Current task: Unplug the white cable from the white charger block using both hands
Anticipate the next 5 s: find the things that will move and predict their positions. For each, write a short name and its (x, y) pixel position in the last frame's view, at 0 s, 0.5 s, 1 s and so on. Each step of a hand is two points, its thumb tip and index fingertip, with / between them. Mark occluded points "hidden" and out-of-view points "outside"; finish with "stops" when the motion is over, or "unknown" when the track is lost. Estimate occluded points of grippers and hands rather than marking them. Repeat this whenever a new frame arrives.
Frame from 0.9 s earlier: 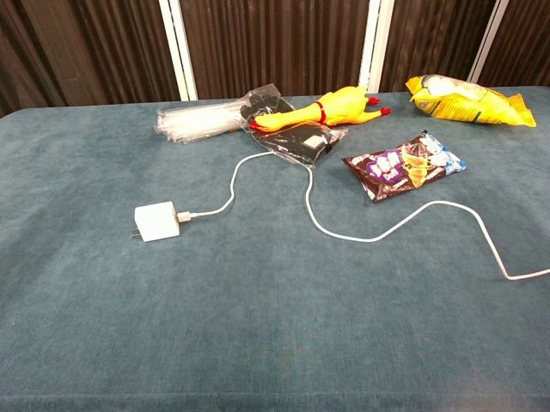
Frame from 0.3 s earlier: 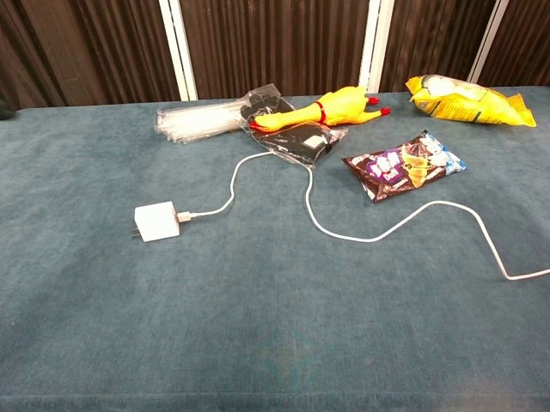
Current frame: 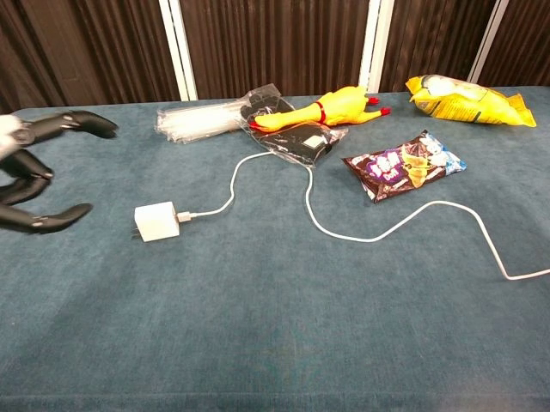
white charger block: (156, 221) (156, 221) (156, 221) (156, 221) (156, 221) (161, 220) (176, 209) (196, 193) (212, 188) (218, 190) (219, 187)
white cable: (342, 237) (342, 237) (342, 237) (342, 237) (342, 237) (343, 237) (341, 240) (335, 244) stops
left robot hand: (92, 207)/(115, 136) (149, 235)/(168, 179) (162, 240)/(179, 189) (161, 237)/(172, 202) (162, 234)/(168, 205) (169, 230)/(171, 201) (185, 221)/(188, 185) (206, 208)/(211, 165) (224, 206)/(226, 159) (229, 207)/(232, 161) (231, 205)/(233, 158)
right robot hand: outside outside outside outside outside outside outside (446, 147)/(421, 94) (350, 161)/(340, 129) (292, 182)/(288, 156) (250, 184)/(252, 168)

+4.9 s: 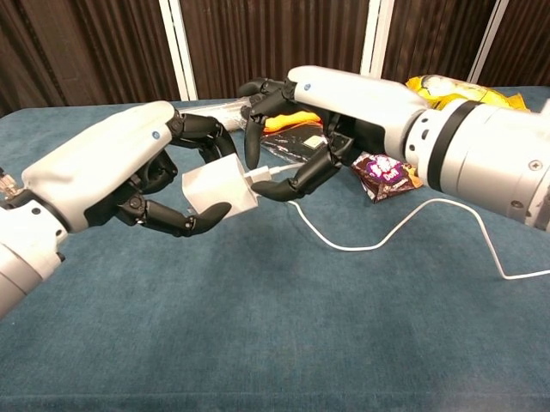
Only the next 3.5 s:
white charger block: (219, 188) (217, 185) (216, 181) (210, 178) (186, 202) (182, 227) (191, 238) (193, 242)
white cable: (333, 245) (332, 245) (327, 245) (328, 245) (342, 242) (356, 233) (360, 227) (357, 227)
left robot hand: (231, 205)/(234, 159) (229, 203)/(231, 156) (229, 198)/(231, 152) (221, 195)/(223, 150) (195, 218)/(200, 179) (180, 236)/(195, 201) (174, 235)/(200, 186) (165, 231)/(194, 161)
right robot hand: (251, 186)/(252, 168) (247, 176)/(254, 167) (252, 171)/(261, 162) (282, 162)/(289, 155) (359, 169)/(364, 164) (405, 185)/(394, 157) (429, 182)/(399, 125) (455, 169)/(420, 101)

